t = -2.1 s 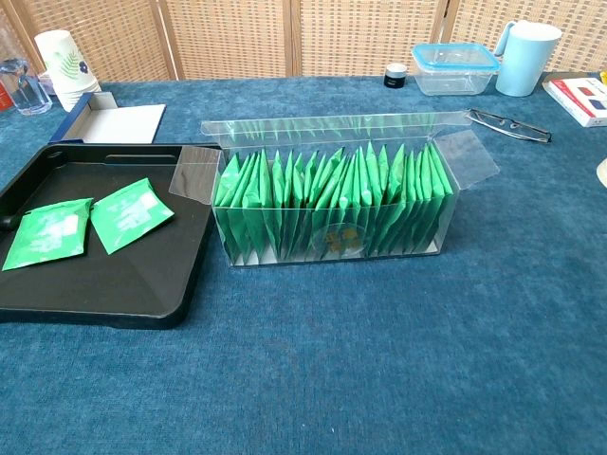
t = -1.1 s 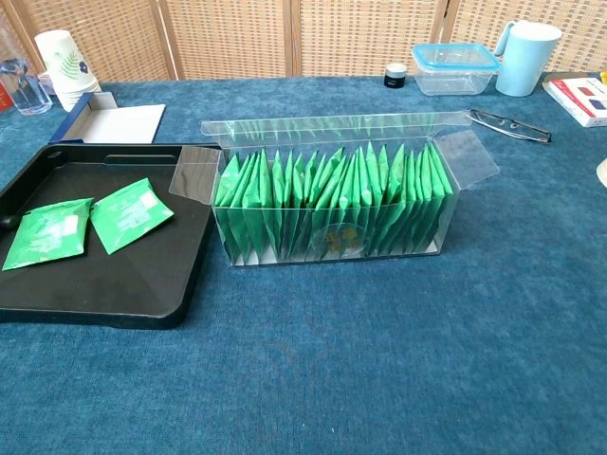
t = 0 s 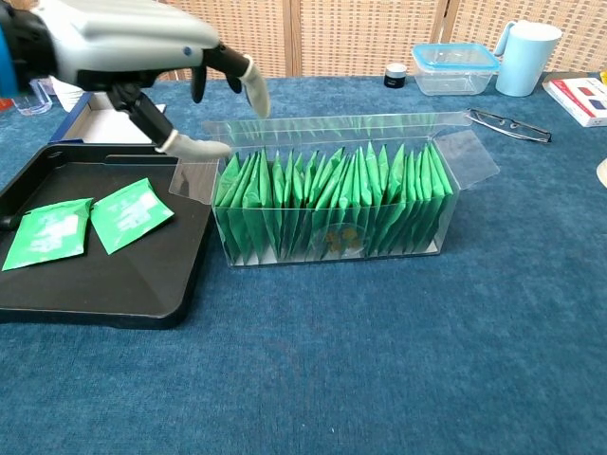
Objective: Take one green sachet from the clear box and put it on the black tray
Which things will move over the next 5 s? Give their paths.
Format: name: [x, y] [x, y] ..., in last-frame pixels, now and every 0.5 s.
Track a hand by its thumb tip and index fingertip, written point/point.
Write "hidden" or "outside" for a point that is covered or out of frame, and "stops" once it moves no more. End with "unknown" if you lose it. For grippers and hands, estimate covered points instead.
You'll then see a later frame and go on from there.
clear plastic box with hinged lid: [333, 191] [333, 185] [332, 175] [330, 170] [326, 174] [322, 180] stops
five-fingered robot hand: [228, 151]/[265, 114] [267, 125]/[281, 107] [290, 100]/[293, 94] [291, 97]/[293, 92] [281, 99]/[293, 78] [271, 99]/[297, 58] [266, 95]/[297, 56] [279, 82]/[317, 66] [317, 127]/[343, 121] [338, 148]/[356, 145] [335, 154]/[352, 153]

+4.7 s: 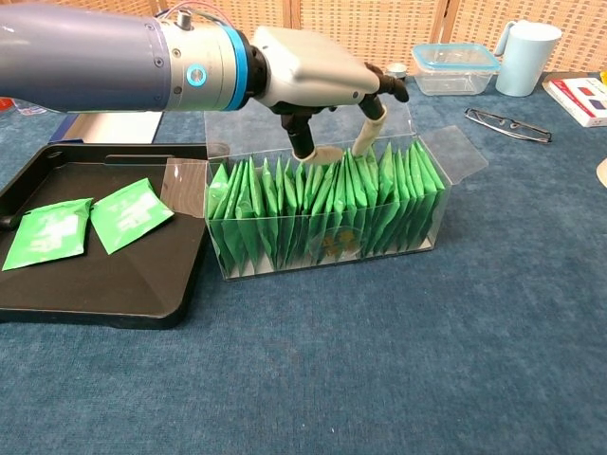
green sachet: [338, 206] [336, 205] [334, 205] [336, 206] [334, 207] [331, 210] [338, 194] [344, 155] [313, 48] [145, 63] [59, 149]
five-fingered robot hand: [340, 154]/[356, 153] [333, 154]/[349, 153] [326, 156]/[344, 153] [326, 162]/[348, 157] [332, 164]/[344, 160] [330, 163]/[335, 159] [339, 143]/[343, 139] [342, 99]/[346, 95] [316, 0]/[321, 0] [22, 26]/[27, 22] [20, 92]/[26, 88]

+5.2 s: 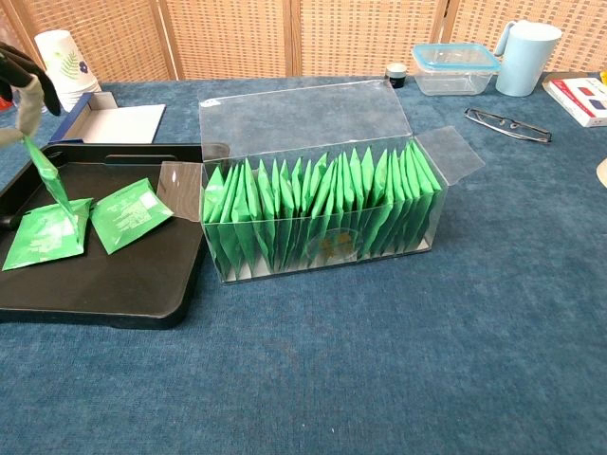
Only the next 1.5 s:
green sachet: [53, 185] [99, 244] [98, 255] [98, 255]
five-fingered robot hand: [19, 136]/[26, 132] [38, 137]/[91, 104] outside outside

